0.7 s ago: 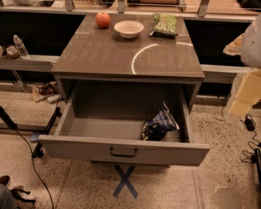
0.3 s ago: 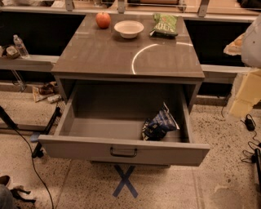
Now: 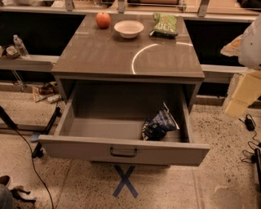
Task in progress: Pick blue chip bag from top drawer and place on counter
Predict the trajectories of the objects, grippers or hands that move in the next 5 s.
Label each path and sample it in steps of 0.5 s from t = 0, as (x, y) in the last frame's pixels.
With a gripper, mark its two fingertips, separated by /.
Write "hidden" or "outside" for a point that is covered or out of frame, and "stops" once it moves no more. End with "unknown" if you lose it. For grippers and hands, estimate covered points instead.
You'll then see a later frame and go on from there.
robot gripper: (228, 118)/(222, 52) (207, 118)/(205, 64) (195, 120)/(195, 72) (186, 123)/(189, 77) (179, 129)/(184, 85) (172, 129)/(186, 92) (166, 130)/(182, 98) (160, 132)/(176, 103) (153, 135)/(168, 107) (153, 132)/(164, 113) (156, 128)/(160, 120)

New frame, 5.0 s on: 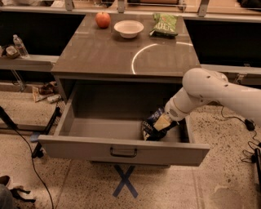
blue chip bag: (159, 123) (162, 114) (166, 105) (166, 98) (165, 77) (160, 59) (148, 44) (127, 45) (116, 48) (110, 50) (108, 50)
robot gripper: (156, 128)/(160, 120) (163, 117)/(166, 111) (170, 106)/(172, 101) (170, 98)/(173, 93) (170, 78)/(173, 71) (165, 61)/(168, 54) (152, 47)/(154, 41) (131, 47)/(134, 41) (120, 48)/(122, 41) (113, 52)/(118, 37) (111, 56)/(121, 31)

